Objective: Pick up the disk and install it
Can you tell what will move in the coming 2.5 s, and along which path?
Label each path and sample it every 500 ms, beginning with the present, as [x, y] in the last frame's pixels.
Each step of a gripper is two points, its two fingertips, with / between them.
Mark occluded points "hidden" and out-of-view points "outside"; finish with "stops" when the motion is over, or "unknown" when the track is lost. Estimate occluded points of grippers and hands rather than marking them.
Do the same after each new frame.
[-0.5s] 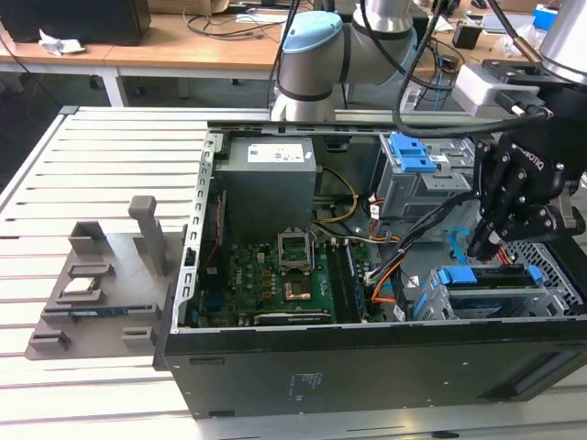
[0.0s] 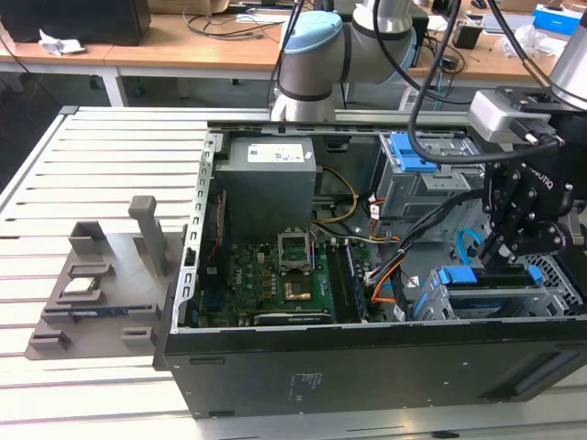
black two-finger gripper: [494, 269]/[485, 263] [494, 272]/[486, 265] [495, 272]/[486, 265] [496, 267]/[487, 260] [497, 263]/[488, 256] [498, 259]/[489, 251]

